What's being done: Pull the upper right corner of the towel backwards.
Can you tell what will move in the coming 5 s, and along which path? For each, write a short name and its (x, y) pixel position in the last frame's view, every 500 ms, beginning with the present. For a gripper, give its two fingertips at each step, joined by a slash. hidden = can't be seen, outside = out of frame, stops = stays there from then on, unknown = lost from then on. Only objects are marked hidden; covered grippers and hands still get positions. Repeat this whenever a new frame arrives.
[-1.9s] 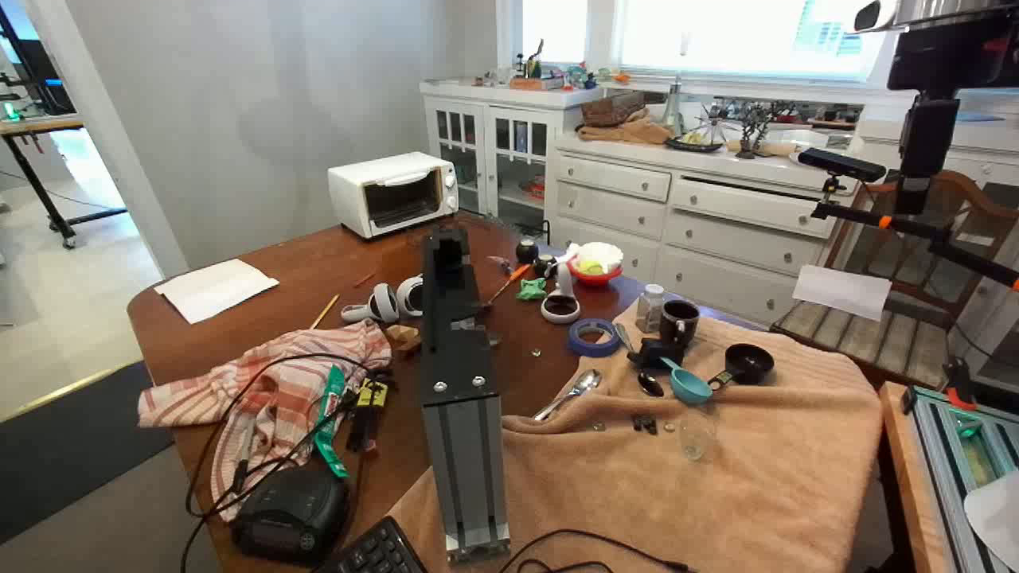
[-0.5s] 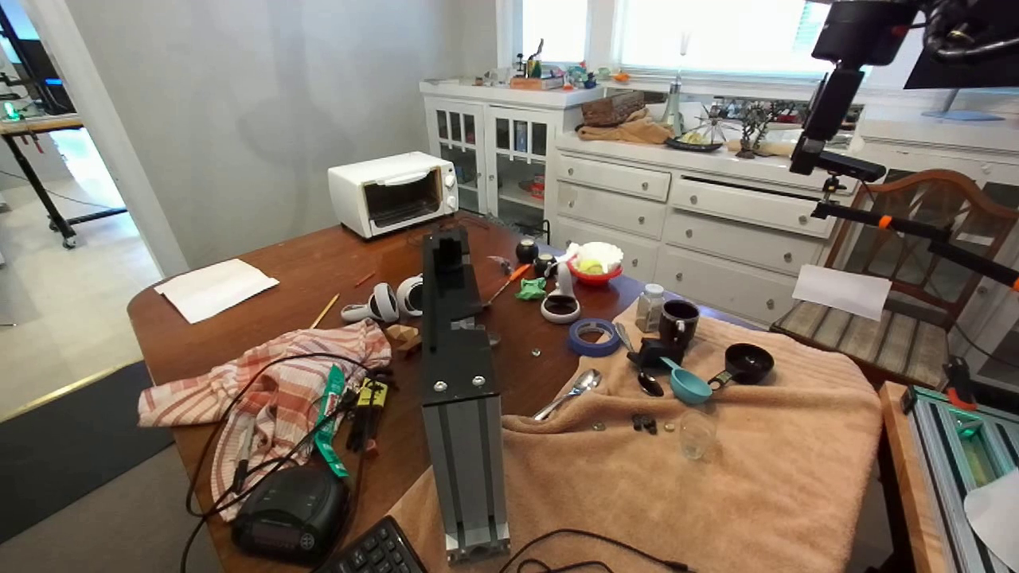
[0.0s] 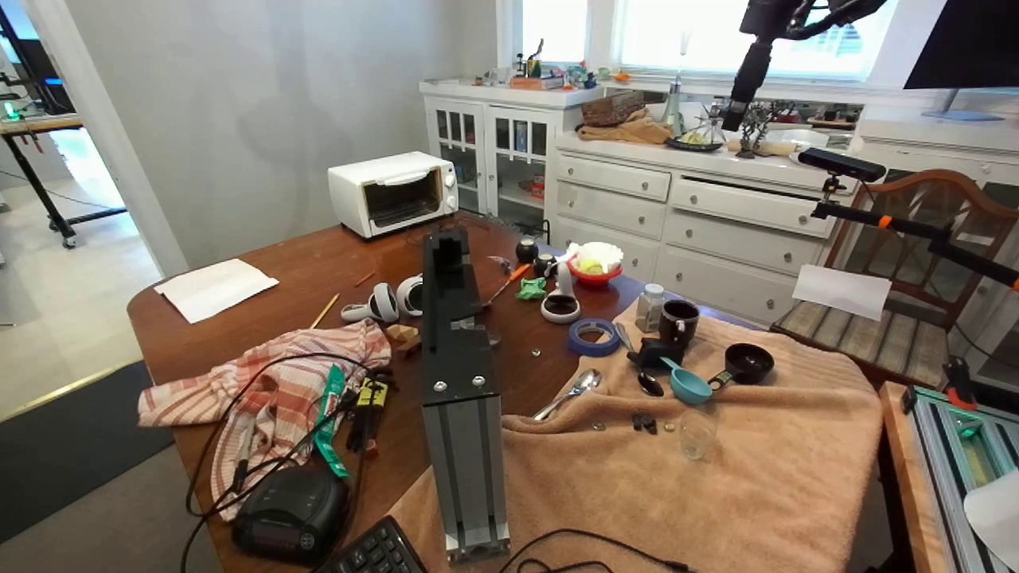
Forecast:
gripper: (735, 124)/(732, 132) (721, 119)/(715, 128) (715, 132)/(714, 138) (702, 149)/(701, 151) (702, 176)/(696, 175) (710, 184)/(702, 183) (725, 205)/(722, 207) (736, 246)/(735, 245) (738, 254)/(735, 249) (729, 260)/(726, 257) (720, 293)/(716, 294)

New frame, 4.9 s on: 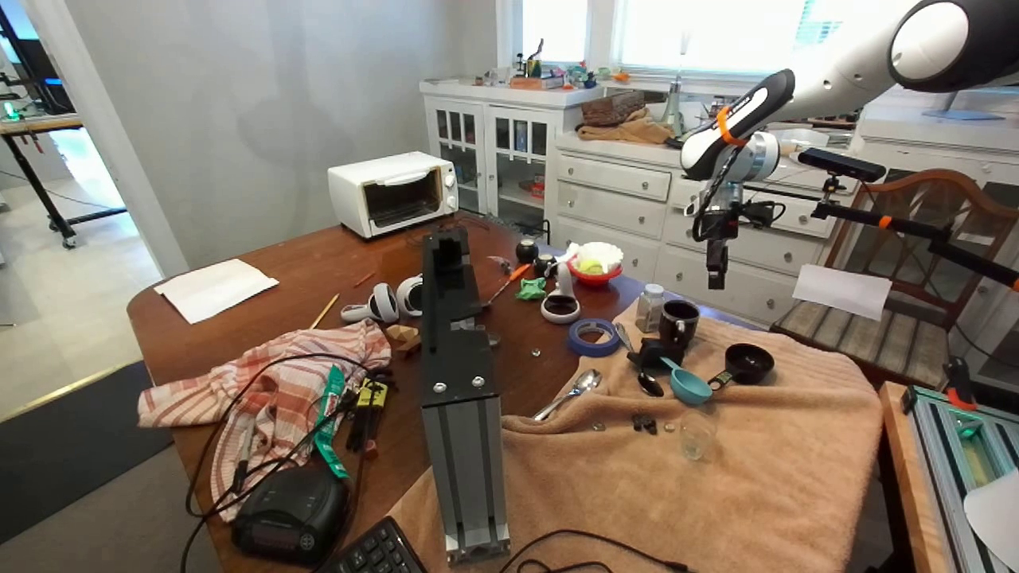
dark mug: (678, 323) (678, 323) (678, 323) (678, 323) (678, 323) (678, 323) (678, 322) (677, 318) (676, 318) (668, 313) (663, 307)
small clear jar: (650, 307) (650, 307) (650, 307) (650, 307) (650, 307) (649, 307) (648, 306) (641, 305) (625, 313) (618, 310) (614, 304)
teal measuring cup: (688, 384) (688, 384) (688, 384) (688, 384) (688, 384) (688, 383) (686, 382) (684, 379) (681, 379) (676, 378) (671, 371)
black measuring cup: (745, 364) (745, 364) (745, 364) (745, 364) (745, 364) (745, 364) (744, 363) (742, 360) (741, 359) (732, 353) (721, 346)
gripper: (721, 290)/(717, 290) (705, 298)/(702, 301) (698, 296)/(694, 301) (676, 294)/(671, 305) (668, 295)/(662, 308) (669, 304)/(663, 318) (663, 311)/(660, 318) (660, 317)/(659, 319) (657, 321)/(657, 321) (649, 312)/(649, 312) (643, 301)/(643, 301)

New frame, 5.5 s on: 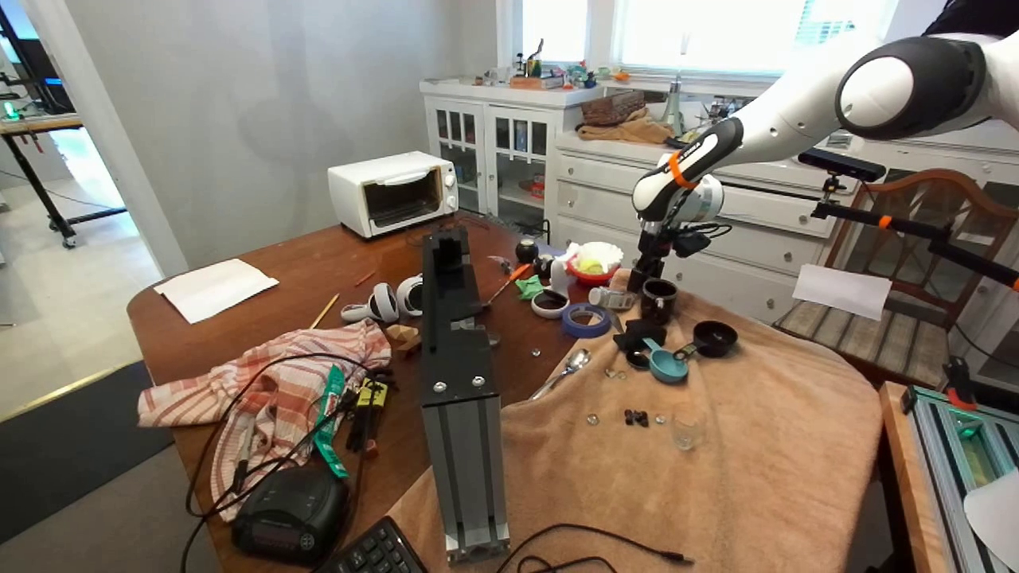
small clear jar: (611, 298) (610, 297) (609, 295) (607, 290) (604, 290) (602, 289) (600, 285) (598, 281) stops
blue tape roll: (586, 320) (585, 318) (584, 316) (584, 313) (584, 311) (585, 309) (585, 307) stops
teal measuring cup: (666, 364) (664, 363) (661, 360) (659, 358) (660, 357) (661, 354) (660, 350) (658, 344) stops
black measuring cup: (712, 339) (710, 338) (708, 337) (705, 334) (708, 333) (707, 330) (705, 326) (703, 321) (700, 317) stops
metal spoon: (562, 372) (560, 372) (556, 369) (549, 366) (549, 364) (550, 361) (552, 358) (555, 354) stops
clear glass: (688, 425) (685, 423) (682, 420) (680, 417) (679, 415) (678, 411) (679, 405) (681, 398) (682, 392) stops
aluminium frame: (460, 390) (460, 390) (460, 390) (460, 390) (460, 390) (463, 389) (470, 387) (478, 384) (486, 383) stops
black keyboard: (376, 554) (376, 554) (376, 554) (377, 554) (378, 553) (383, 552) (393, 551) (404, 550) (417, 548) (420, 548) (426, 548)
black cable: (581, 549) (581, 548) (581, 547) (581, 544) (581, 543) (583, 539) (589, 535) (596, 530) (603, 526) stops
gripper: (641, 298)/(641, 298) (641, 299)/(641, 299) (639, 293)/(639, 293) (640, 289)/(640, 289) (647, 288)/(647, 288) (649, 283)/(649, 283) (645, 281)/(645, 281) (642, 279)/(642, 279) stops

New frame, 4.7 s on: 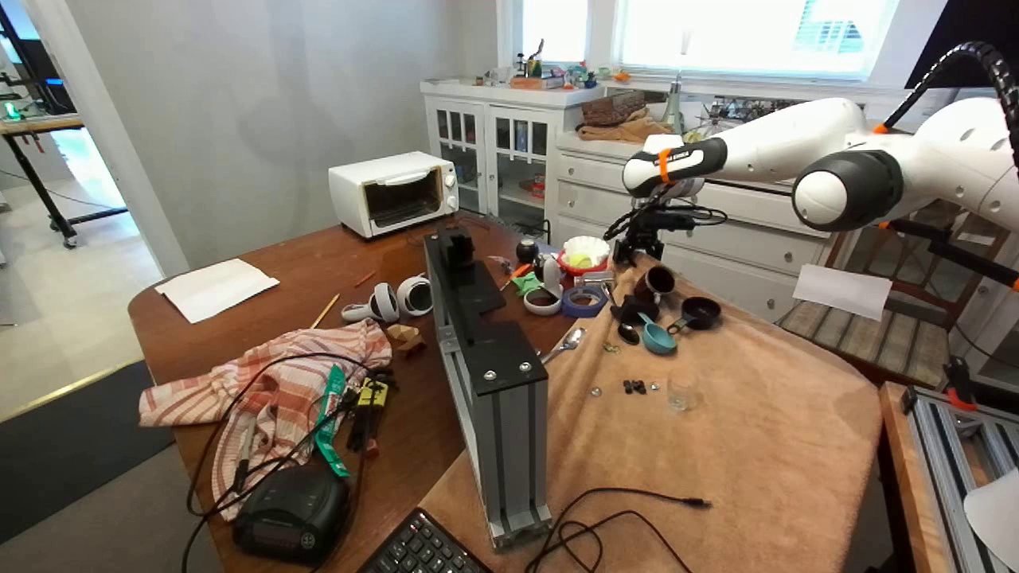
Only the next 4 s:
clear glass: (681, 390) (686, 385) (697, 377) stops
aluminium frame: (487, 382) (495, 379) (509, 374) stops
black keyboard: (420, 548) (433, 547) (462, 544) stops
black cable: (605, 525) (615, 520) (637, 512) stops
gripper: (635, 273)/(635, 273) (640, 272)/(640, 272) (646, 265)/(646, 265) (661, 256)/(643, 257) (665, 248)/(638, 251) (672, 255)/(650, 260) (675, 257)/(657, 263) (672, 256)/(654, 262) (649, 241)/(629, 243)

